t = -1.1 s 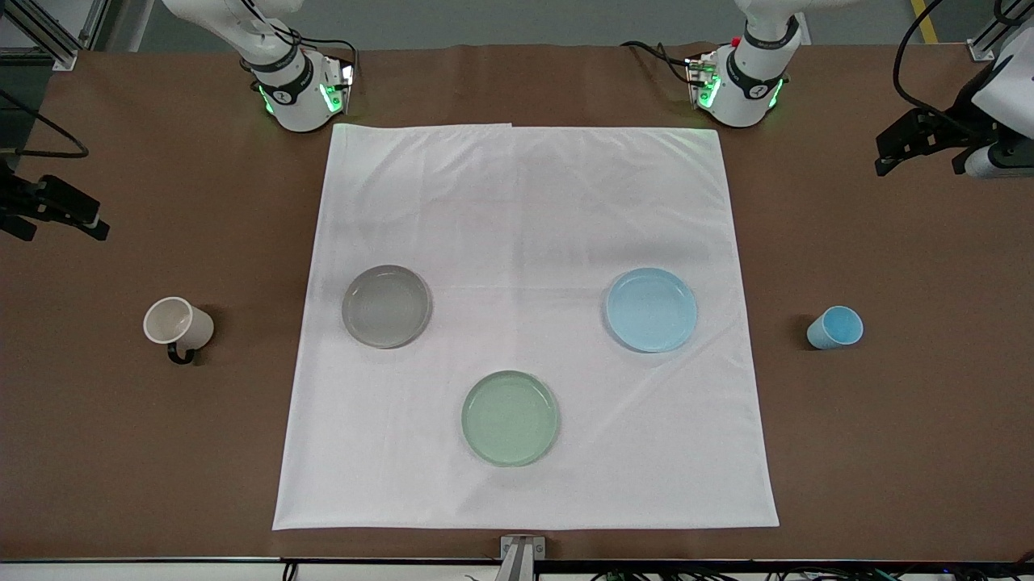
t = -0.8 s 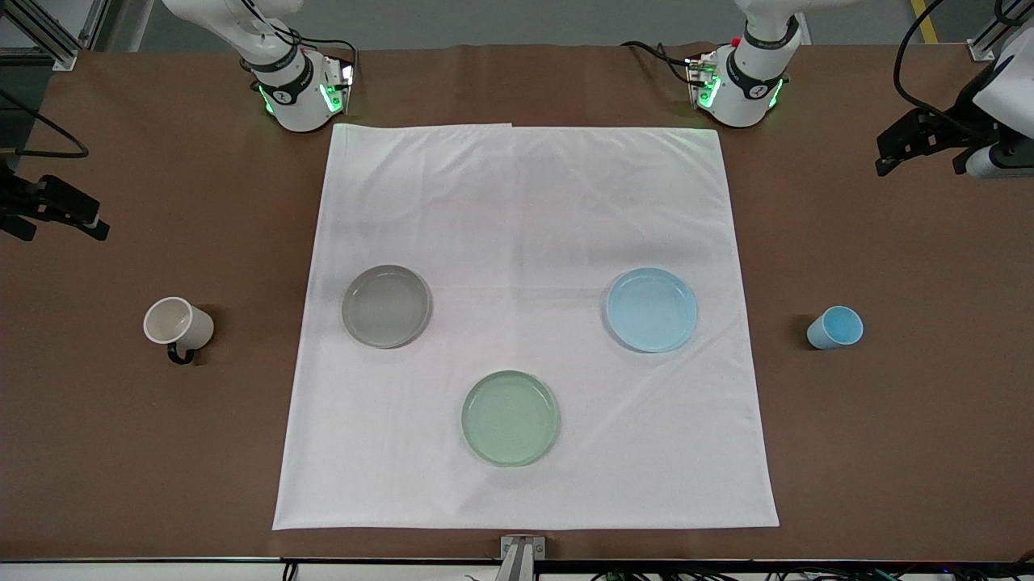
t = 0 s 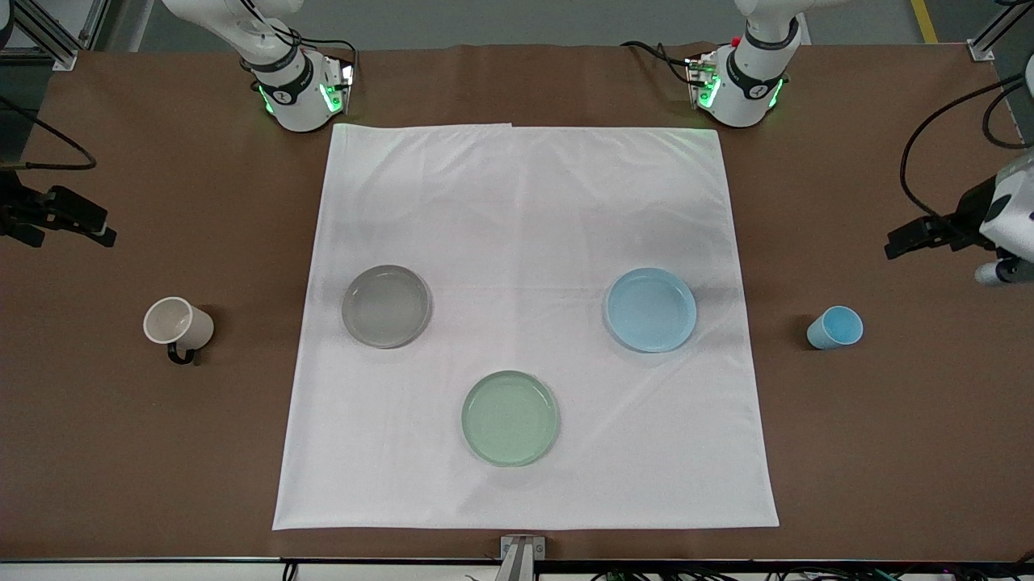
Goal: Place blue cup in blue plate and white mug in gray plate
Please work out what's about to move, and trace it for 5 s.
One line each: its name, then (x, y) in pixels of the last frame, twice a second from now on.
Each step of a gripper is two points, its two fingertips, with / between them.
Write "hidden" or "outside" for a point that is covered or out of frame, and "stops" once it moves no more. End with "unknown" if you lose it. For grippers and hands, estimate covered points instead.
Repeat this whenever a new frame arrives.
blue cup: (835, 328) (835, 328) (835, 328) (835, 328) (823, 330) (733, 311) (666, 297) (650, 299) (653, 303) stops
white mug with black handle: (178, 326) (178, 326) (178, 326) (178, 326) (178, 326) (178, 326) (178, 326) (175, 325) (191, 303) (301, 280) (373, 292)
robot's left gripper: (888, 257)/(946, 249) (860, 314)/(906, 305) (838, 325)/(872, 319) (842, 327)/(851, 325) (840, 329)/(841, 329) (742, 310)/(744, 310) (673, 293)/(674, 293) (662, 297)/(664, 296) (658, 307)/(677, 300) (743, 334)/(787, 313) (840, 300)/(898, 280)
robot's right gripper: (45, 242)/(111, 241) (57, 271)/(119, 274) (85, 344)/(139, 335) (132, 352)/(179, 341) (147, 363)/(191, 349) (159, 364)/(188, 354) (167, 362)/(183, 357) (173, 358)/(182, 355) (179, 342)/(189, 339) (298, 316)/(308, 316) (362, 330)/(371, 330)

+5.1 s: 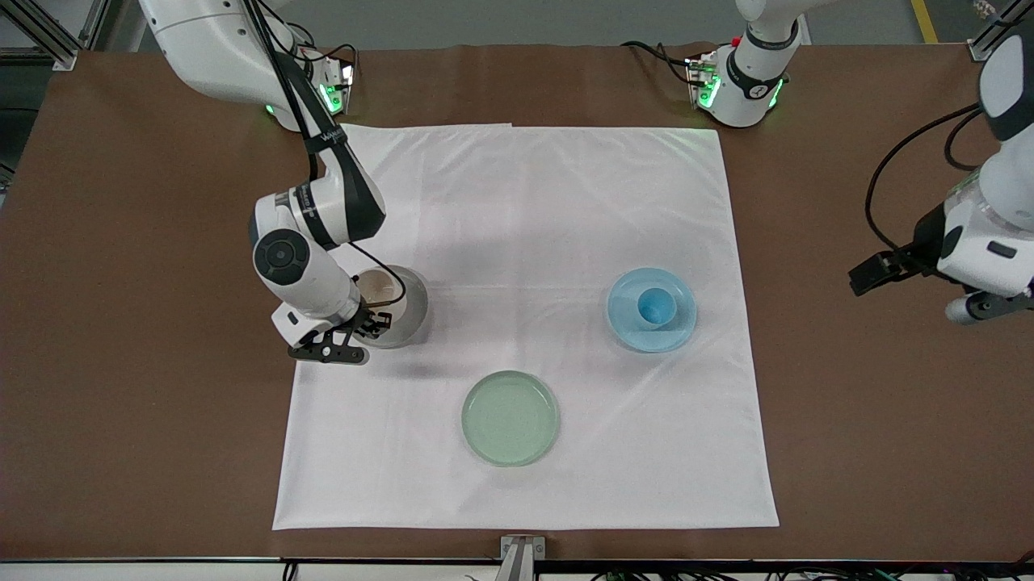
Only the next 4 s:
robot's left gripper: (855, 290)/(916, 272) (887, 222)/(959, 209) (858, 184)/(925, 176) (861, 176)/(928, 170) stops
robot's right gripper: (364, 332)/(373, 333) (367, 334)/(376, 334) (367, 335)/(376, 336) (343, 316)/(382, 321) (249, 230)/(303, 238) (119, 229)/(174, 230) (65, 237)/(126, 236) (81, 250)/(141, 249) (81, 251)/(141, 249)

